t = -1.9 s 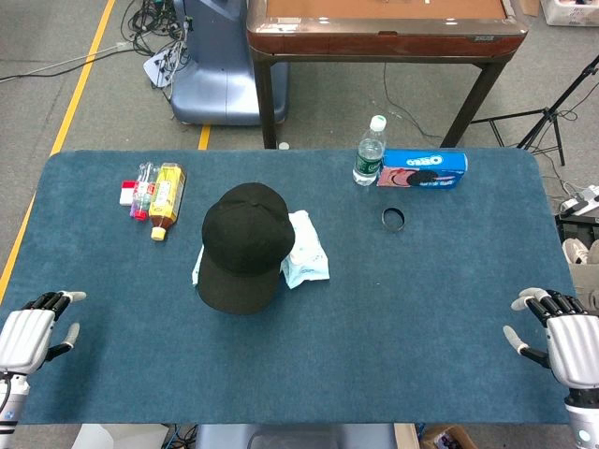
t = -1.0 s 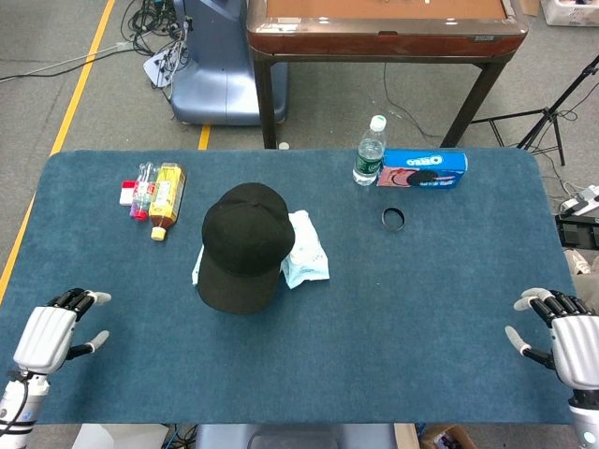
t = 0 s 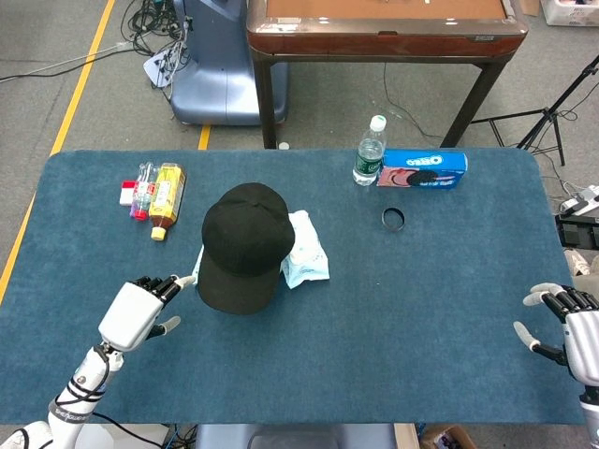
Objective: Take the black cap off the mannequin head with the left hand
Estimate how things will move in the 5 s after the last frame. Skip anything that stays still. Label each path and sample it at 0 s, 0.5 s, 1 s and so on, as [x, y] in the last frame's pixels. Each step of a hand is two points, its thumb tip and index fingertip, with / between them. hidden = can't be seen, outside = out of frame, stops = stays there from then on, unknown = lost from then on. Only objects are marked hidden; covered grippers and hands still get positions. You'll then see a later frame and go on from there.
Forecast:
left robot hand: [179, 319]/[194, 279] [190, 316]/[205, 282] [201, 312]/[214, 282] [212, 315]/[224, 283] [212, 318]/[224, 288] [218, 317]/[231, 287] [222, 310]/[234, 279] [223, 304]/[232, 276] [221, 300]/[231, 278] [220, 296]/[228, 281] [220, 293]/[227, 279]

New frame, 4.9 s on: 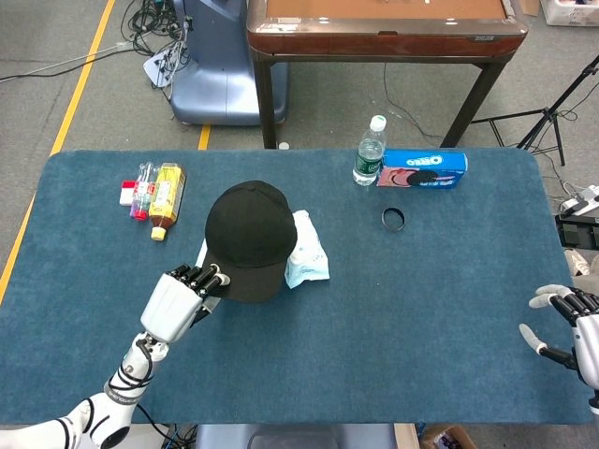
black cap: [249, 241] [246, 238] [246, 232] [245, 225] [247, 208] [244, 190] [228, 168] [193, 188] [159, 220] [141, 249] [139, 271]
left robot hand: [221, 296]/[227, 282] [218, 282]/[225, 268] [215, 266]/[221, 254] [212, 247]/[217, 236] [208, 216]/[212, 205] [195, 189]/[198, 180] [169, 164]/[171, 154] [148, 180]/[149, 170] [122, 219]/[123, 208] [97, 267]/[99, 256] [85, 301]/[90, 282]

